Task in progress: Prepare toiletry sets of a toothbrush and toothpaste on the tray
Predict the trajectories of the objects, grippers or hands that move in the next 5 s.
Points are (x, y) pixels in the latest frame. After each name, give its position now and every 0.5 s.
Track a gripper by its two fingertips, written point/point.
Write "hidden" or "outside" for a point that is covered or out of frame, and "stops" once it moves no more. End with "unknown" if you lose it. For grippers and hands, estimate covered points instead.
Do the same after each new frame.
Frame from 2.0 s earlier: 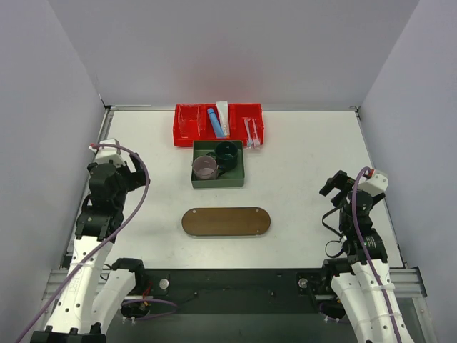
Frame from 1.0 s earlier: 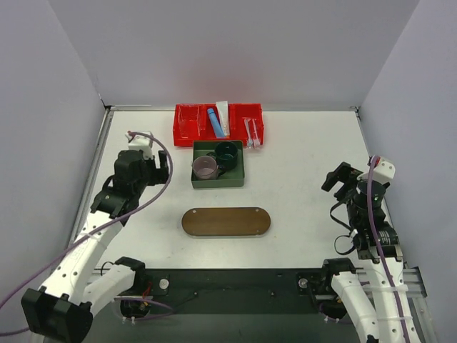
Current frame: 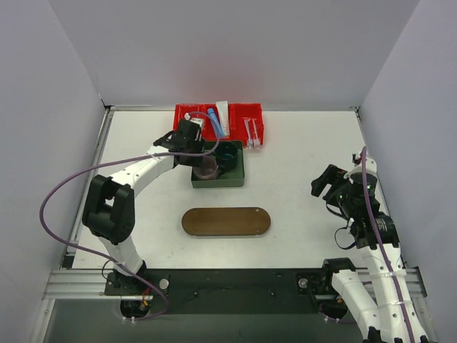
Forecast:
robot's left gripper: (188, 161)/(199, 163) (190, 165)/(196, 166) (193, 166)/(194, 166) (185, 163)/(186, 163) (188, 163)/(189, 163) (189, 165)/(190, 165) stops
robot's right gripper: (313, 182)/(334, 190) (311, 183)/(331, 190) (311, 184)/(331, 191) (308, 184)/(327, 191) (284, 173)/(301, 175) (220, 167)/(235, 166) (214, 169)/(228, 170) (212, 171)/(224, 172) (210, 173)/(222, 175) (207, 177)/(217, 178) (210, 174)/(216, 175)

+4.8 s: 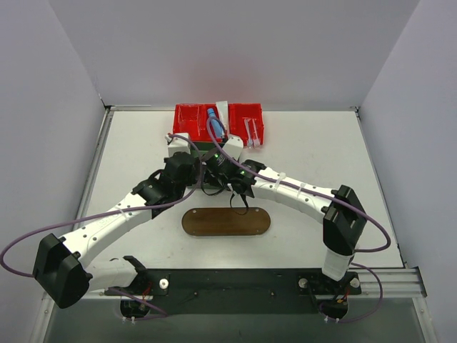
mauve mug: (202, 170) (203, 169) (213, 170) (228, 171) (243, 172) (255, 193) (256, 196) (256, 206) (257, 212) stops
robot's left gripper: (188, 168)/(190, 168) (193, 166)/(194, 166) (195, 166)/(200, 166) (187, 157)/(204, 158) (176, 151)/(195, 153) (173, 151)/(193, 152) stops
robot's right gripper: (208, 175)/(216, 177) (216, 171)/(219, 172) (220, 171)/(223, 172) (226, 169)/(229, 169) (254, 175)/(257, 176) (268, 196)/(271, 197) (269, 201)/(272, 203) (267, 211)/(270, 213) (267, 217)/(270, 219) stops

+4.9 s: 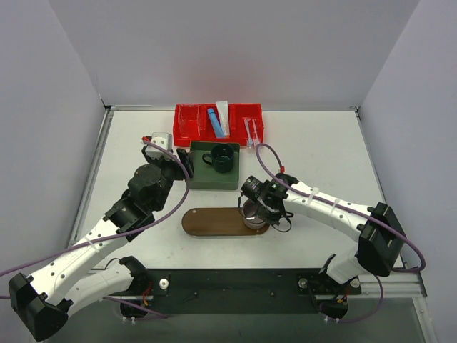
robot's left gripper: (172, 150)/(192, 152) (172, 150)/(192, 152) (172, 150)/(192, 152) (172, 150)/(192, 152) (171, 150)/(191, 152) (174, 150)/(196, 153) (174, 149)/(195, 151) (165, 135)/(178, 134) (174, 115)/(181, 115) (175, 118)/(182, 118) (176, 121)/(181, 121)
robot's right gripper: (266, 219)/(268, 221) (266, 220)/(269, 222) (266, 220)/(269, 222) (263, 219)/(271, 223) (257, 216)/(276, 226) (259, 210)/(278, 220) (264, 199)/(283, 207) (269, 192)/(288, 197) (269, 197)/(287, 201) (265, 199)/(283, 203) (263, 202)/(281, 206)

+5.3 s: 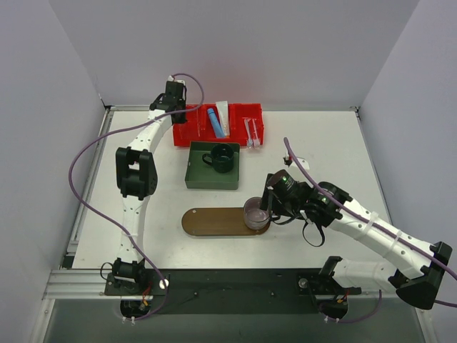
clear plastic toothbrush holder: (189, 121) (189, 121) (187, 119) (182, 107) (182, 126) (193, 151) (199, 157) (201, 158) (201, 161) (199, 161) (205, 162)
robot's left gripper: (177, 121)/(180, 121) (178, 122)/(179, 122) (176, 116)/(177, 116) (169, 104)/(170, 104) (165, 119)/(166, 119) (179, 152)/(180, 152) (187, 154)/(188, 154) (190, 157)/(191, 157) (192, 159)/(193, 160) (193, 161)/(196, 163) (191, 156)/(210, 168)
robot's right gripper: (262, 203)/(280, 206) (262, 203)/(279, 206) (264, 203)/(282, 207) (270, 201)/(288, 206) (275, 180)/(291, 186) (224, 161)/(237, 166) (196, 147)/(207, 153) (191, 148)/(201, 154) (192, 151)/(196, 153) (194, 153)/(196, 155) (200, 155)/(203, 156)

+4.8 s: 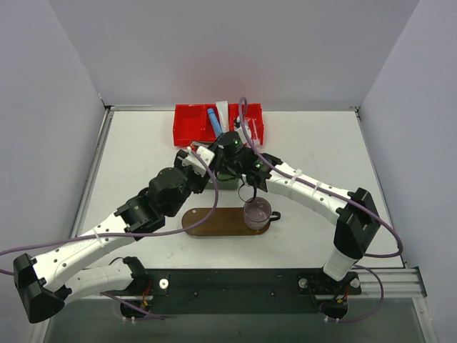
clear plastic toothbrush holder: (203, 161) (210, 163) (221, 170) (226, 174) (227, 175) (227, 175) (225, 176) (219, 180) (209, 188) (206, 197) (207, 205)
robot's left gripper: (193, 158)/(208, 167) (178, 149)/(200, 158) (184, 155)/(200, 157) (200, 174)/(215, 181) (199, 175)/(212, 180) (206, 176)/(214, 179) (209, 178)/(212, 178) (201, 181)/(204, 182) (191, 192)/(194, 192) (185, 202)/(188, 202) (192, 208)/(195, 208)
robot's right gripper: (199, 155)/(201, 156) (206, 154)/(208, 155) (223, 164)/(225, 164) (228, 171)/(230, 171) (228, 171)/(230, 172) (228, 172)/(229, 172) (227, 174)/(228, 174) (226, 176)/(234, 177) (240, 174)/(252, 175) (280, 170)/(296, 173) (290, 175)/(308, 178)

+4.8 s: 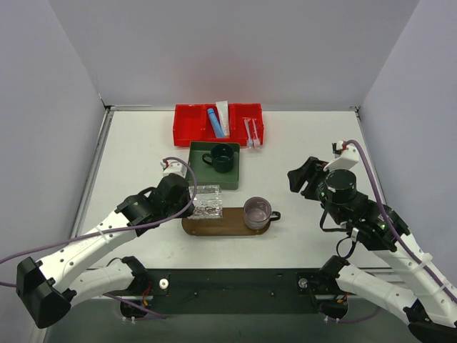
clear plastic toothbrush holder: (205, 202) (211, 209) (217, 215) (222, 214) (225, 214) stops
robot's left gripper: (189, 207)/(192, 207) (197, 215)/(200, 215) (203, 219)/(206, 219) (208, 218)/(211, 217) (213, 218)/(216, 218) (214, 218)/(217, 218) (212, 219)/(219, 218) (207, 216)/(220, 215) (184, 193)/(204, 192) (196, 145)/(215, 151) (209, 139)/(223, 144)
robot's right gripper: (289, 173)/(307, 176) (293, 176)/(311, 179) (295, 176)/(313, 180) (294, 176)/(312, 180) (294, 177)/(312, 180) (294, 177)/(312, 181) (293, 177)/(312, 181) (293, 177)/(312, 181) (294, 178)/(313, 182) (293, 181)/(311, 184) (289, 181)/(308, 185)

